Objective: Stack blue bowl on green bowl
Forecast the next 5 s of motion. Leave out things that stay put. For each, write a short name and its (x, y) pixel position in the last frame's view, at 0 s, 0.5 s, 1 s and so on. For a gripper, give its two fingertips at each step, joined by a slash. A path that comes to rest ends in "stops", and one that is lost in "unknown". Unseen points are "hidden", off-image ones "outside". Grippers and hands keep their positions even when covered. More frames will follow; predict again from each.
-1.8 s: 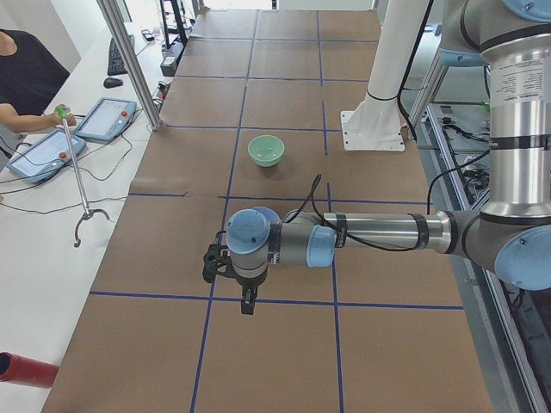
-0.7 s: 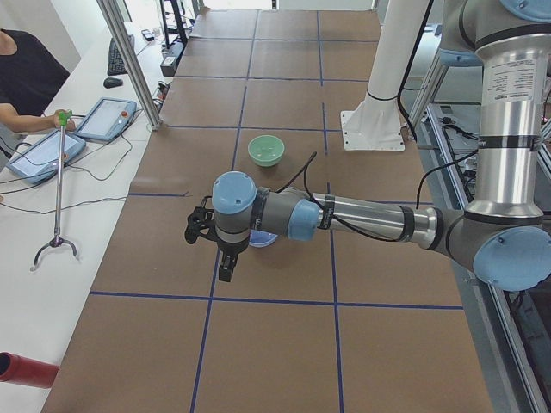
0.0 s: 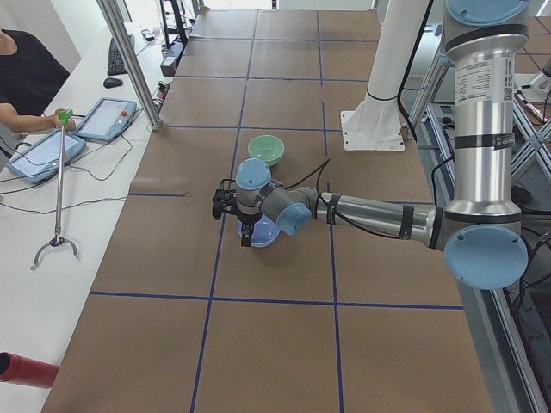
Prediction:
blue bowl: (259, 227) (259, 227) (262, 221) (266, 212) (271, 202) (270, 185) (265, 160) (265, 145) (266, 133) (267, 131) (268, 139)
robot gripper: (245, 246)/(247, 239) (254, 254)/(255, 246) (261, 251)/(262, 243) (267, 241)/(267, 234) (272, 230)/(273, 224) (273, 210)/(273, 205) (268, 180)/(268, 176) (268, 163)/(268, 159) (270, 149)/(270, 145) (271, 146)/(271, 142) (272, 152)/(272, 148)

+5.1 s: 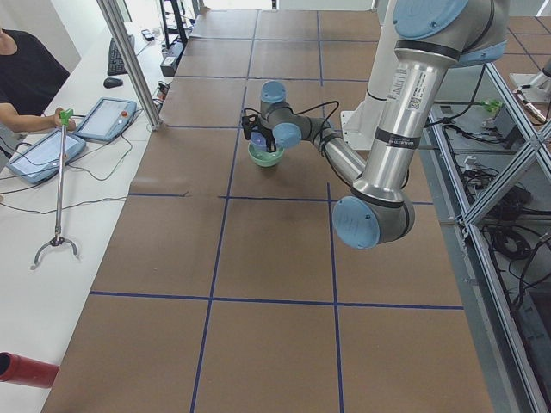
robot gripper: (272, 153)/(272, 149) (272, 157)/(272, 150) (269, 158)/(269, 150) (255, 157)/(256, 151) (223, 182)/(225, 175) (211, 233)/(214, 225) (225, 297)/(229, 289) (237, 310)/(240, 302) (249, 323)/(252, 316) stops

